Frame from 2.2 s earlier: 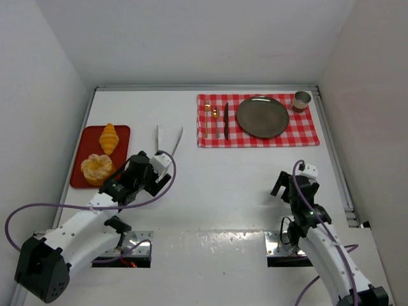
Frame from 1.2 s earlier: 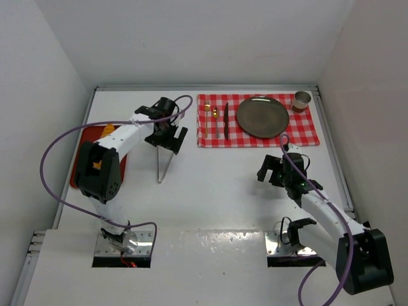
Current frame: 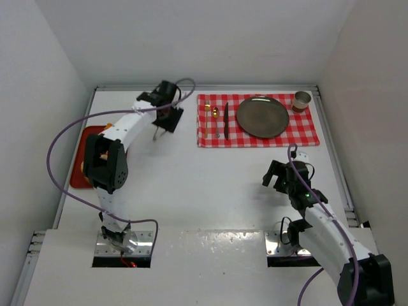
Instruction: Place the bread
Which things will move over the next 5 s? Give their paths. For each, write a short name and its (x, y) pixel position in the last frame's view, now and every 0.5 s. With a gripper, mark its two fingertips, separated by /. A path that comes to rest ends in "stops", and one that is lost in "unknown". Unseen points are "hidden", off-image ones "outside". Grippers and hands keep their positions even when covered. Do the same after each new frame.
metal tongs: (166, 117) (121, 115) (95, 130) (97, 133) (100, 138) (102, 138) (100, 138) (98, 132) (141, 108) (203, 93) (244, 116)
croissant: (109, 139) (109, 139) (109, 139) (109, 139) (109, 139) (110, 139) (110, 139) (110, 134) (154, 106) (217, 86) (259, 111)
robot's left gripper: (159, 127)/(170, 132) (121, 118)/(134, 121) (90, 132)/(104, 132) (89, 136)/(104, 137) (93, 142)/(106, 142) (95, 143)/(108, 143) (95, 140)/(108, 140) (100, 142)/(105, 142) (116, 109)/(121, 111) (208, 91)/(212, 95) (244, 116)/(247, 120)
robot's right gripper: (265, 177)/(285, 183) (261, 174)/(281, 179) (255, 171)/(274, 175) (254, 170)/(273, 173) (254, 169)/(274, 172) (255, 170)/(275, 173) (255, 170)/(275, 173) (253, 170)/(273, 172) (257, 168)/(277, 172) (267, 175)/(288, 178) (274, 190)/(296, 194)

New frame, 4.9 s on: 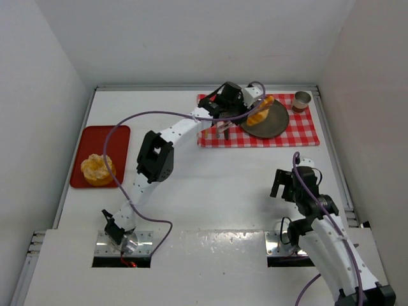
metal tongs: (245, 116) (241, 117) (241, 116) (225, 108) (121, 127) (76, 159) (72, 176) (73, 177) (92, 151) (146, 108) (237, 108)
round bread bun: (98, 170) (98, 170) (98, 170) (98, 170) (98, 170) (98, 170) (98, 170) (97, 168) (117, 143) (174, 102) (270, 106)
robot's left gripper: (243, 115)/(246, 119) (241, 112)/(245, 116) (239, 108)/(247, 118) (230, 99)/(238, 107) (109, 110)/(121, 113) (61, 171)/(76, 168) (68, 181)/(81, 177) (74, 184)/(81, 182) (72, 158)/(75, 157) (155, 104)/(157, 105) (236, 111)/(238, 112)
robot's right gripper: (273, 188)/(295, 193) (276, 192)/(298, 196) (276, 193)/(298, 197) (273, 192)/(296, 195) (252, 178)/(271, 176) (230, 173)/(247, 168) (228, 175)/(245, 170) (228, 176)/(245, 171) (233, 170)/(251, 168) (284, 158)/(303, 168) (285, 168)/(305, 178)

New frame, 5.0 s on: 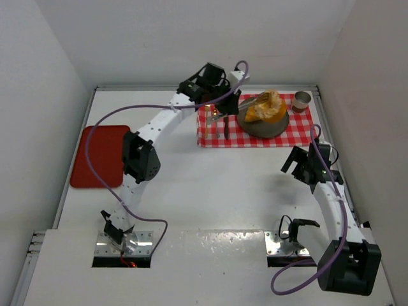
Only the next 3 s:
metal tongs: (238, 108) (245, 120) (247, 117) (245, 109) (207, 104) (130, 113) (144, 128)
round bread bun: (270, 106) (272, 118) (275, 119) stops
robot's left gripper: (236, 111)/(238, 113) (244, 123)/(246, 125) (243, 117)/(250, 124) (243, 107)/(252, 116) (197, 90)/(208, 96) (132, 123)/(143, 123) (143, 139)/(157, 139)
robot's right gripper: (285, 168)/(305, 178) (286, 172)/(307, 181) (285, 174)/(307, 182) (285, 173)/(307, 181) (284, 167)/(304, 176) (276, 161)/(295, 170) (276, 173)/(295, 184)

